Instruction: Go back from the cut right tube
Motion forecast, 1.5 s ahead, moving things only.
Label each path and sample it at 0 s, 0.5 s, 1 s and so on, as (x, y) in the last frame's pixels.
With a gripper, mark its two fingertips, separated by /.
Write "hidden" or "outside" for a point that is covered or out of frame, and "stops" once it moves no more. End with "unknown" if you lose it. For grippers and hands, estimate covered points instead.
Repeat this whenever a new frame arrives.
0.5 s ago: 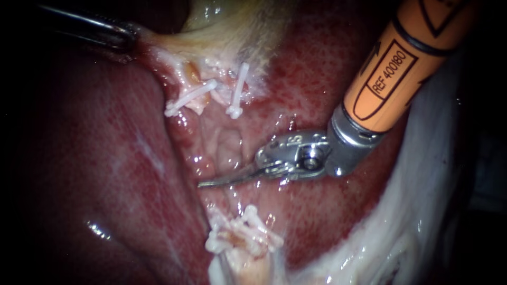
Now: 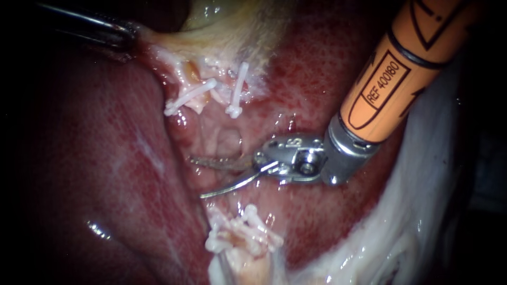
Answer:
gallbladder with clipped tube ends: (218, 48) (218, 48) (218, 48) (230, 53)
left gripper: (143, 30)/(137, 48) (143, 30)/(137, 48) (143, 30)/(137, 48) (162, 39)/(155, 56)
right gripper: (190, 160)/(200, 196) (238, 166)/(247, 209) (314, 139)/(317, 187) (322, 138)/(324, 186)

